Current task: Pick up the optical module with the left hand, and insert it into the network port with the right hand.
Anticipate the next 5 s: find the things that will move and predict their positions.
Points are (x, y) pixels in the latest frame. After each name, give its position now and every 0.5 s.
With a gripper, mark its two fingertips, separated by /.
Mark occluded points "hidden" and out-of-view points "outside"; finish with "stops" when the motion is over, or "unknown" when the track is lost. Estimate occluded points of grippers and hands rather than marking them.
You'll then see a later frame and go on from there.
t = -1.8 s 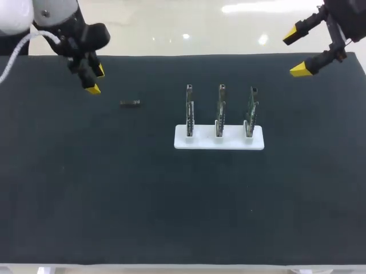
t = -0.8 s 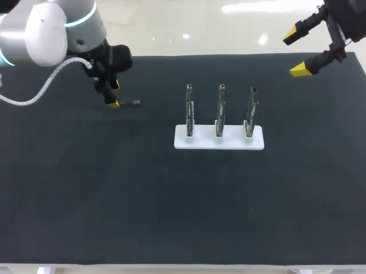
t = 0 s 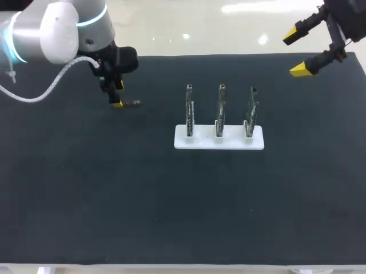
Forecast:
small metal optical module: (130, 103) (130, 103) (130, 103) (130, 103) (130, 103) (129, 96) (125, 76) (119, 56) (116, 51) (114, 46) (146, 51)
robot's left gripper: (120, 87)/(119, 108) (121, 88)/(119, 109) (121, 89)/(120, 111) (123, 91)/(121, 113) (122, 94)/(122, 112) (122, 95)/(122, 104) (120, 73)/(118, 82) (112, 54)/(108, 63) (104, 50)/(99, 59) (112, 47)/(108, 58) (150, 52)/(149, 63)

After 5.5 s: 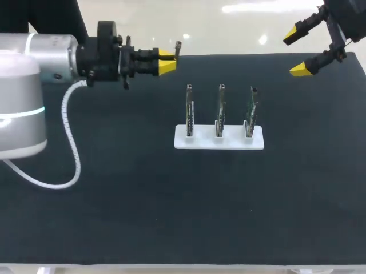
small metal optical module: (177, 54) (186, 55) stops
robot's left gripper: (175, 55)/(175, 67) (184, 57)/(185, 68) stops
robot's right gripper: (292, 72)/(286, 43) (292, 72)/(286, 43) (292, 72)/(286, 43) (293, 73)/(286, 44) (261, 58)/(256, 33) (216, 47)/(216, 25) (186, 50)/(191, 28) (187, 62)/(191, 37) (185, 60)/(188, 38) (182, 54)/(184, 41) (185, 53)/(187, 41)

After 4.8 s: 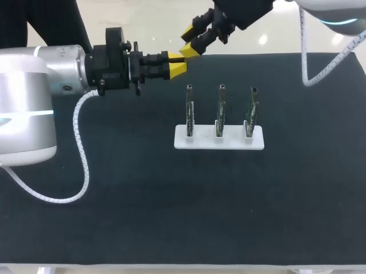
small metal optical module: (187, 55) (187, 55) (187, 55) (187, 55) (187, 55) (187, 55) (187, 55) (187, 55) (188, 55) (192, 55) (220, 56)
robot's left gripper: (184, 57)/(186, 68) (184, 57)/(186, 68) (184, 57)/(186, 68) (184, 57)/(186, 68) (184, 57)/(186, 69) (183, 49)/(187, 77) (175, 50)/(180, 76) (151, 50)/(152, 77) (133, 49)/(131, 76) stops
robot's right gripper: (184, 53)/(186, 41) (185, 52)/(186, 41) (185, 52)/(186, 41) (185, 50)/(186, 45) (185, 50)/(186, 45) (185, 50)/(186, 45) (184, 49)/(185, 45) (185, 49)/(185, 45) (186, 49)/(186, 45) (189, 49)/(189, 45) (219, 50)/(219, 46)

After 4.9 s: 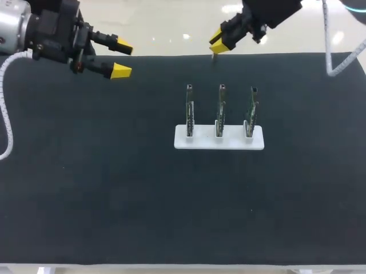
small metal optical module: (215, 54) (242, 63) (253, 74) (255, 76) (256, 78) (257, 79) (257, 78) (256, 80) (256, 81) (256, 83) (256, 85)
robot's right gripper: (213, 50)/(213, 45) (240, 58)/(240, 54) (253, 71)/(253, 67) (256, 75)/(256, 71) (258, 76)/(257, 72) (259, 77)/(258, 72) (259, 74)/(258, 70) (257, 77)/(257, 72) (257, 78)/(256, 74) (257, 78)/(254, 61) (257, 72)/(256, 64)

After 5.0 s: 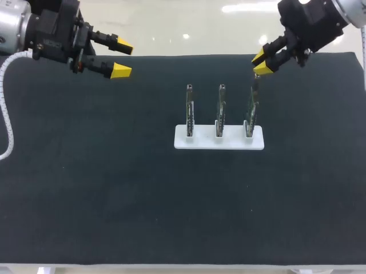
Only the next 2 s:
small metal optical module: (256, 85) (255, 86) (254, 91) (253, 93) (253, 95)
robot's right gripper: (257, 72)/(256, 64) (256, 72)/(256, 72) (256, 78)/(256, 77) (254, 85)/(254, 85) (254, 85)/(254, 85)

